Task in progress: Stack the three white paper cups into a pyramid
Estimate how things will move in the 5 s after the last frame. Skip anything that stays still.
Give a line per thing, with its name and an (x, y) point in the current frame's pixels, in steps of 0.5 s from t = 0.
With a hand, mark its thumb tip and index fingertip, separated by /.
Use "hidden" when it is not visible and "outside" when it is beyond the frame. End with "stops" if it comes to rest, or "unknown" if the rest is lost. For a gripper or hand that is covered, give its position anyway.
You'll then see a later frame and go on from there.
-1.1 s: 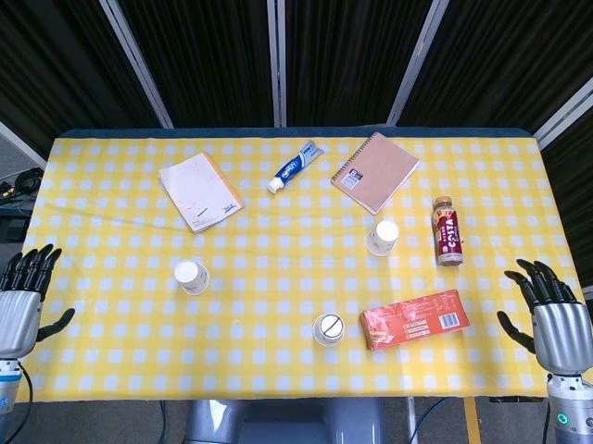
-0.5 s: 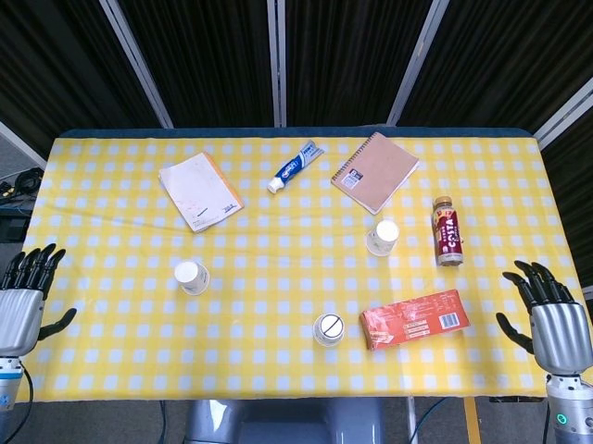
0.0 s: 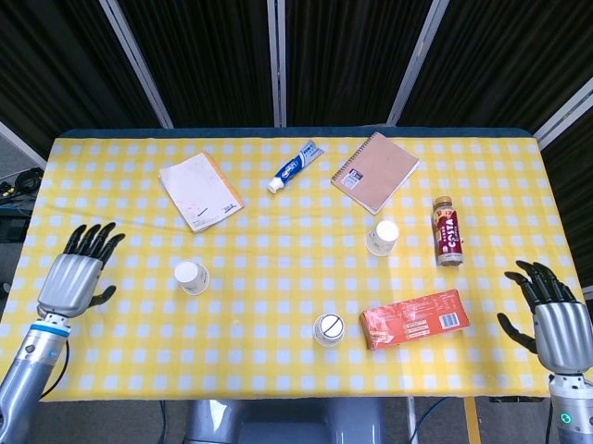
white paper cup: (192, 277) (192, 277) (192, 277) (200, 277) (227, 285) (274, 311) (288, 323) (297, 329) stops
left robot hand: (114, 288)/(123, 236) (147, 286)/(163, 246) (171, 287)/(188, 251) (189, 289)/(205, 259) (214, 296)/(233, 269) (264, 319)/(284, 298) (279, 331)/(301, 310) (287, 337)/(309, 317) (284, 335)/(309, 310) (258, 326)/(286, 290) (173, 312)/(188, 261)
right robot hand: (499, 315)/(505, 274) (506, 313)/(514, 271) (511, 312)/(521, 269) (512, 312)/(522, 269) (512, 311)/(522, 269) (517, 310)/(529, 267) (520, 310)/(533, 266) (520, 310)/(534, 267) (519, 310)/(533, 267) (514, 311)/(525, 268) (480, 305)/(483, 260)

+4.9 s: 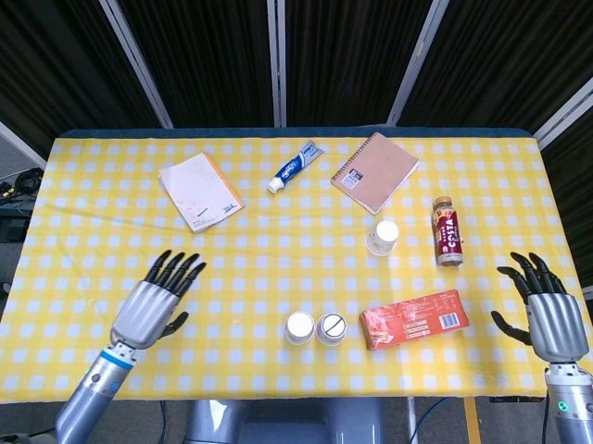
white paper cup: (383, 238) (383, 238) (383, 238) (383, 238) (382, 237) (369, 240) (343, 247) (322, 287) (321, 317) (320, 324) (317, 326)
left robot hand: (186, 314)/(205, 265) (119, 302)/(120, 248) (117, 301)/(117, 245) (117, 301)/(117, 244) (116, 300)/(116, 244) (115, 300)/(114, 243) (112, 300)/(111, 243) (110, 302)/(109, 246) stops
right robot hand: (493, 313)/(498, 269) (430, 274)/(423, 223) (405, 248)/(399, 208) (394, 246)/(387, 213) (389, 244)/(382, 214) (377, 247)/(370, 219) (353, 255)/(344, 227) (336, 296)/(320, 265) (335, 326)/(317, 296) (332, 334)/(313, 304) (328, 338)/(309, 308)

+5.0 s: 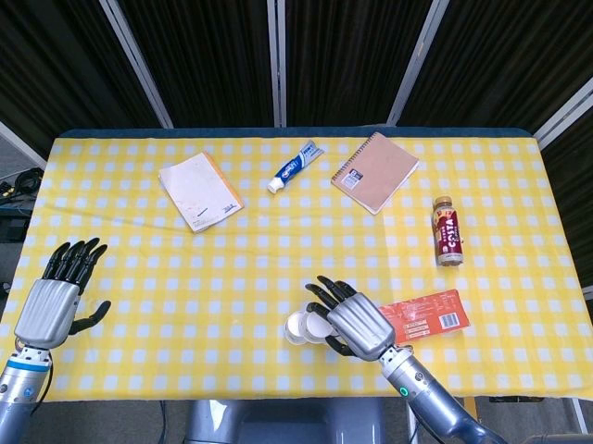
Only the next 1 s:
right robot hand: (328, 338)/(309, 308) (343, 327)/(315, 282) (433, 294)/(422, 240)

